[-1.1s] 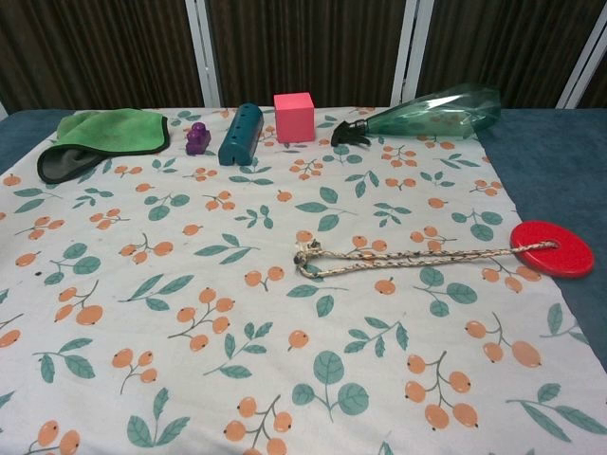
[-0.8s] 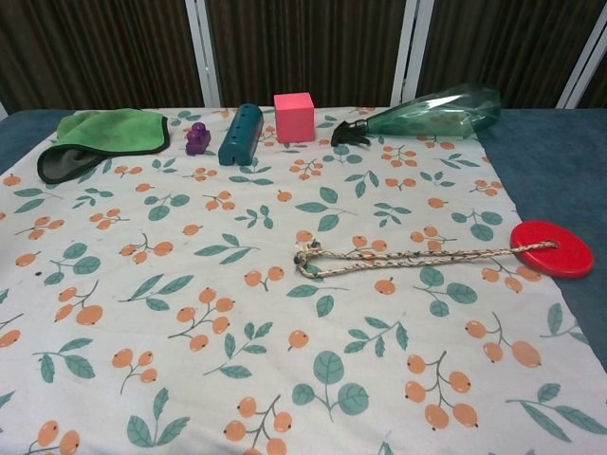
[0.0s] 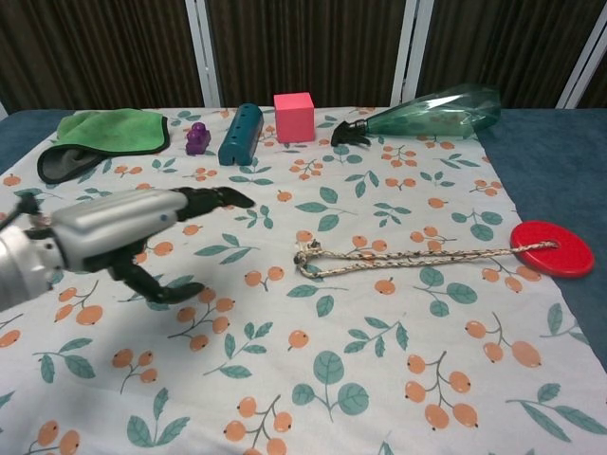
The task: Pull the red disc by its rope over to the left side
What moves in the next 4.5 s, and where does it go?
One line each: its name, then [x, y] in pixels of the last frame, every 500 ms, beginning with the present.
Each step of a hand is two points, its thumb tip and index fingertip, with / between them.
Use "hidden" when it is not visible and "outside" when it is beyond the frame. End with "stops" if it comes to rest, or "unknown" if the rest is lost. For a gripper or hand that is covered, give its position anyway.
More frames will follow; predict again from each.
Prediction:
red disc: [552, 248] [552, 248] [552, 248] [549, 249] [525, 251] [483, 256] [260, 252] [88, 247] [66, 247] [66, 247]
beige braided rope: [408, 258] [408, 258] [408, 258] [405, 259] [383, 263] [345, 256] [137, 226] [22, 227] [14, 227] [17, 199]
silver robot hand: [201, 287]/[252, 204] [281, 310]/[334, 237] [273, 311]/[325, 246] [266, 305]/[304, 271] [247, 290]/[266, 275] [218, 252]/[221, 246] outside outside outside outside

